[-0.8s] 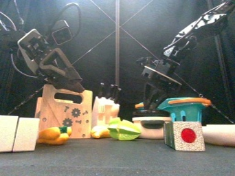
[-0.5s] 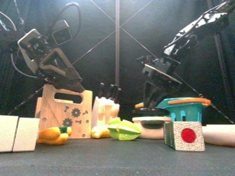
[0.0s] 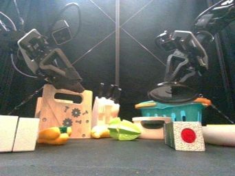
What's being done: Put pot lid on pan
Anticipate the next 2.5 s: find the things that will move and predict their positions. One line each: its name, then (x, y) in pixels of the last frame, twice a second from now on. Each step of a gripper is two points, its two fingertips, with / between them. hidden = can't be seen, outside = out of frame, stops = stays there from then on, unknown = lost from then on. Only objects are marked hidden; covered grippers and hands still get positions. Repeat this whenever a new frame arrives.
black pot lid: (173, 93) (195, 105) (217, 117) (222, 121) (222, 122) (222, 123)
right gripper: (167, 85)/(176, 85) (191, 98)/(199, 98) (214, 111)/(221, 111) (218, 116)/(226, 116) (218, 119)/(226, 118) (218, 120)/(225, 120)

